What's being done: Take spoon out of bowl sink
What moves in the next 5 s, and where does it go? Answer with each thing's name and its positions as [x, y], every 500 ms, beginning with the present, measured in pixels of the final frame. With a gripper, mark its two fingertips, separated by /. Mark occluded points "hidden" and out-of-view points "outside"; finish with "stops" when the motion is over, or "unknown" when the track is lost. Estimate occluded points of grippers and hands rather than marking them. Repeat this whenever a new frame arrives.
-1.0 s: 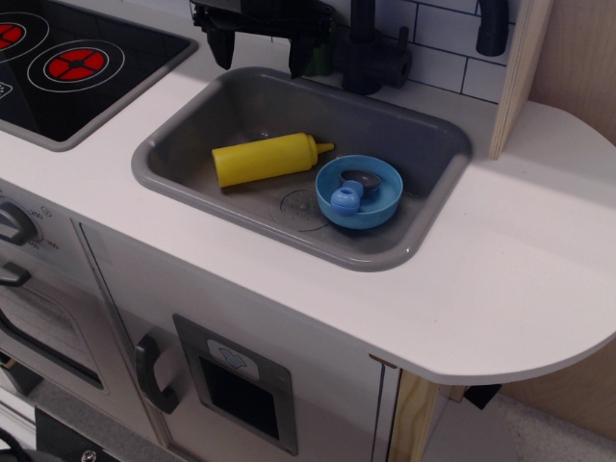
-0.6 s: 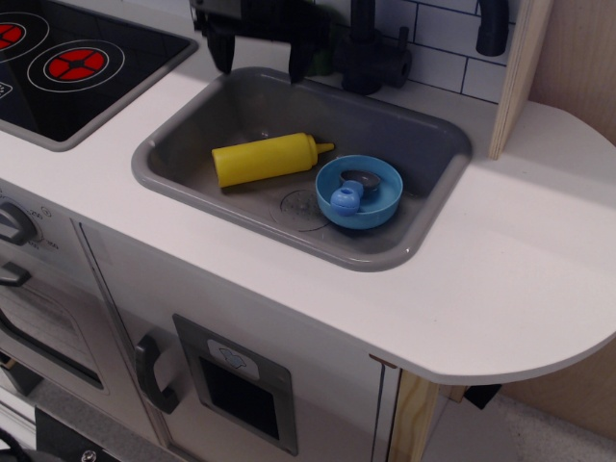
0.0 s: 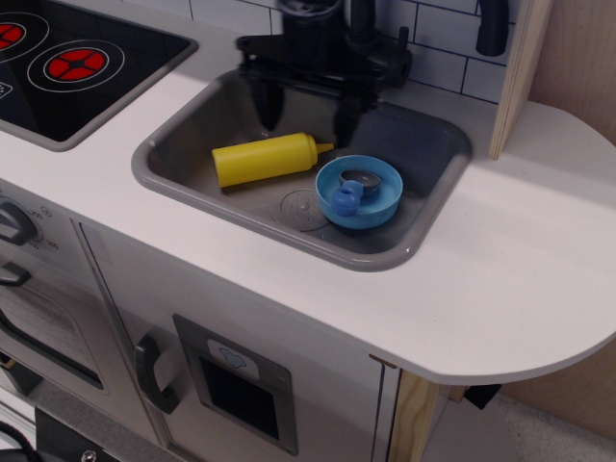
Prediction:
grey spoon with blue handle: [354, 191] [354, 191] [354, 191] [352, 189] [355, 183] [339, 137] [304, 156] [297, 169] [292, 178] [289, 202] [293, 212]
black robot gripper: [269, 129]/[342, 146] [296, 164]/[367, 179] [304, 194]/[372, 206] [319, 203]/[369, 211] [332, 202]/[371, 208] [314, 156]/[355, 160] [284, 180]/[326, 176] [298, 199]/[330, 182] [308, 205]/[330, 180] [304, 230]/[328, 203] [308, 240]/[332, 216]

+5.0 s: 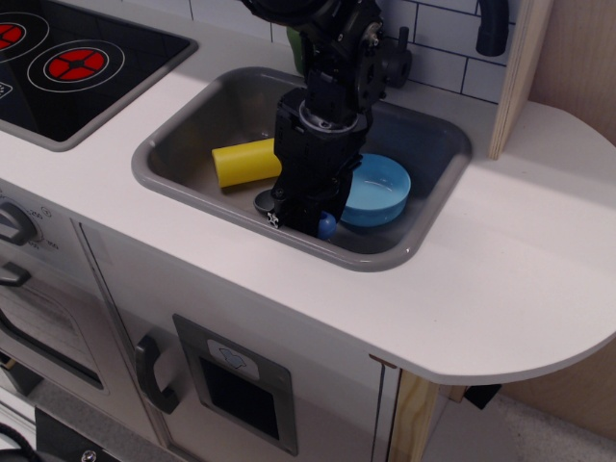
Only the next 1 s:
black robot gripper: [308, 240]/[332, 216] [293, 235]/[340, 207] [274, 169]/[335, 146]

